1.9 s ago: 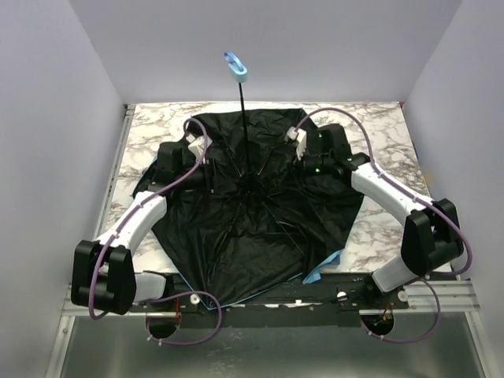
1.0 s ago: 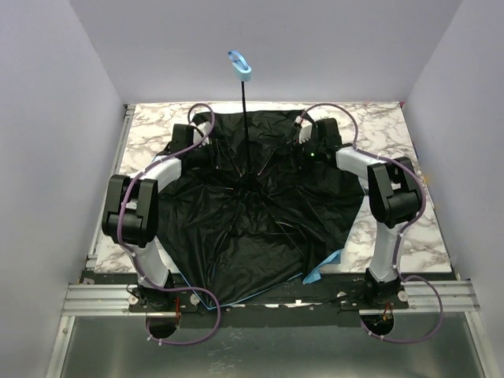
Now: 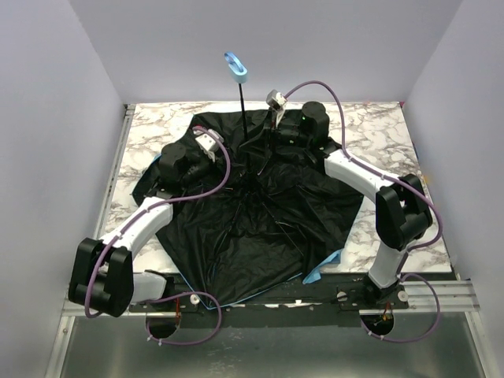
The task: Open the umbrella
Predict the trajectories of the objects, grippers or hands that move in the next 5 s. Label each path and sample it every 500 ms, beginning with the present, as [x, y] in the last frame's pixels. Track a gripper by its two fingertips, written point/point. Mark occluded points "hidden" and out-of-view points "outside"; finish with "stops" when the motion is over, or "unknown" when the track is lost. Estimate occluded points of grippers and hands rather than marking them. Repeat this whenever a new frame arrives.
light blue umbrella with black lining: [249, 197] [248, 196] [243, 186] [234, 173] [232, 172] [233, 183] [228, 180] [210, 158] [181, 131] [151, 99] [151, 79]
robot's left gripper: [231, 150]/[245, 165] [244, 155]/[254, 164] [247, 151]/[254, 157] [243, 137]/[250, 142] [240, 141]/[250, 149] [252, 133]/[259, 141] [249, 139]/[254, 143] [249, 128]/[251, 131] [241, 113]/[242, 116] [222, 88]/[223, 91] [221, 96]/[221, 98]
robot's right gripper: [239, 148]/[242, 138] [240, 136]/[241, 135] [241, 112]/[241, 111] [247, 92]/[247, 91] [249, 100]/[249, 99] [246, 114]/[246, 113] [249, 102]/[249, 102] [256, 89]/[256, 88] [273, 107]/[276, 98] [293, 124]/[303, 116] [297, 124]/[306, 112]

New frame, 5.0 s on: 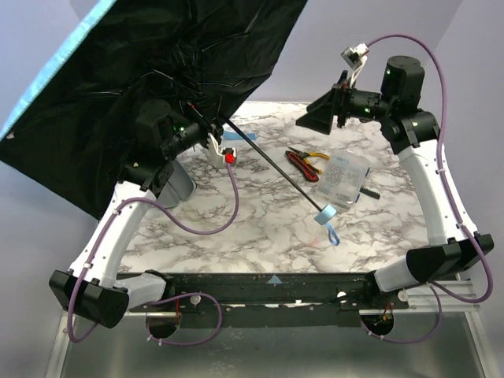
light blue umbrella with black lining: [150, 79] [170, 84] [172, 85] [169, 85] [172, 81] [180, 82] [182, 80] [181, 75] [181, 68] [180, 66] [189, 63]
robot's left gripper: [221, 96]/[221, 98] [224, 96]/[223, 97] [219, 92]/[218, 94] [208, 92]/[207, 93] [209, 90]/[209, 92] [196, 77]/[195, 79] [196, 67]/[195, 70] [196, 58]/[195, 60] [197, 48]/[196, 51] [196, 48]/[195, 51] [199, 30]/[196, 37]
robot's right gripper: [296, 121]/[306, 109] [279, 173]/[285, 159] [277, 197]/[279, 191] [285, 206]/[285, 206] [285, 204]/[285, 204] [283, 201]/[283, 201] [281, 195]/[282, 194] [281, 189]/[281, 188] [280, 183]/[281, 182] stops

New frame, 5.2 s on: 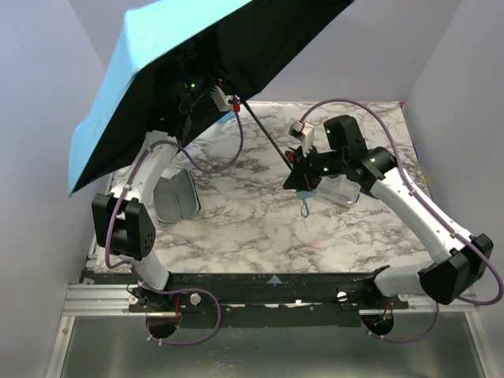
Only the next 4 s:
light blue umbrella with black lining: [193, 61] [242, 39] [272, 24] [299, 12] [283, 13] [272, 29] [273, 58] [275, 89] [266, 123]
robot's left gripper: [211, 32]/[205, 45] [213, 57]/[212, 79] [214, 67]/[235, 98] [261, 88]/[277, 97] [283, 73]/[293, 79] [290, 80]/[291, 80] [278, 136]/[279, 136] [281, 135]/[281, 136] [270, 148]/[274, 148]
robot's right gripper: [283, 186]/[284, 185] [281, 187]/[282, 187] [281, 174]/[281, 174] [278, 165]/[278, 165] [270, 173]/[270, 173] [269, 186]/[271, 174] [284, 195]/[299, 175] [290, 200]/[306, 180] [291, 211]/[307, 190]

